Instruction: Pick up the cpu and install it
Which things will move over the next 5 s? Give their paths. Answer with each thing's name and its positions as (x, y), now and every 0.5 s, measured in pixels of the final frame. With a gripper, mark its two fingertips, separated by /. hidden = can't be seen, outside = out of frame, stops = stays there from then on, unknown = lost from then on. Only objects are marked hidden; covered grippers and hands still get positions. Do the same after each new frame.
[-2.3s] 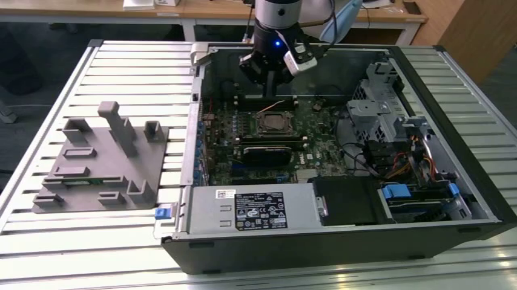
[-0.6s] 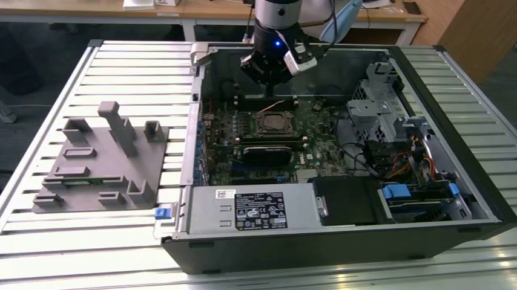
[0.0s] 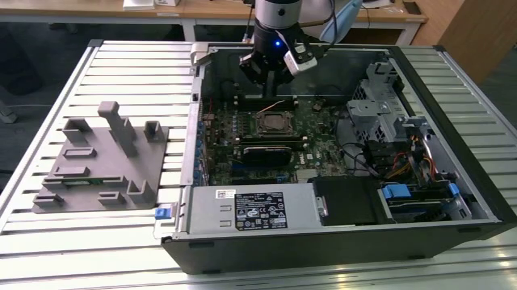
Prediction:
gripper: (272, 98)/(266, 98) (273, 98)/(265, 98) (270, 98)/(270, 98) (273, 99)/(272, 99) (273, 100)/(272, 100) (273, 101)/(272, 101) (273, 103)/(272, 103) (274, 103)/(274, 103) stops

